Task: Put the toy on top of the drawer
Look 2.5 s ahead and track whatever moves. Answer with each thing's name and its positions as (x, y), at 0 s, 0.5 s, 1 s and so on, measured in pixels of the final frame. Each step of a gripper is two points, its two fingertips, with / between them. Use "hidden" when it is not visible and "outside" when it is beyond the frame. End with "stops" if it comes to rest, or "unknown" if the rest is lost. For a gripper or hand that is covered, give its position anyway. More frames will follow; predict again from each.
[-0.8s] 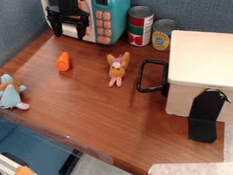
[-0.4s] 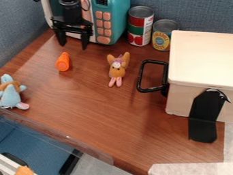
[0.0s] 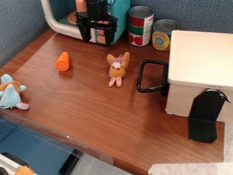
orange plush bunny: (118, 68) (118, 69) (113, 67) (111, 68) (131, 44) (172, 33)
black robot gripper: (87, 42)/(108, 45) (95, 53)/(116, 59) (101, 65)/(122, 71) (102, 68)/(116, 73) (120, 44)/(138, 49) (159, 34)/(178, 41)

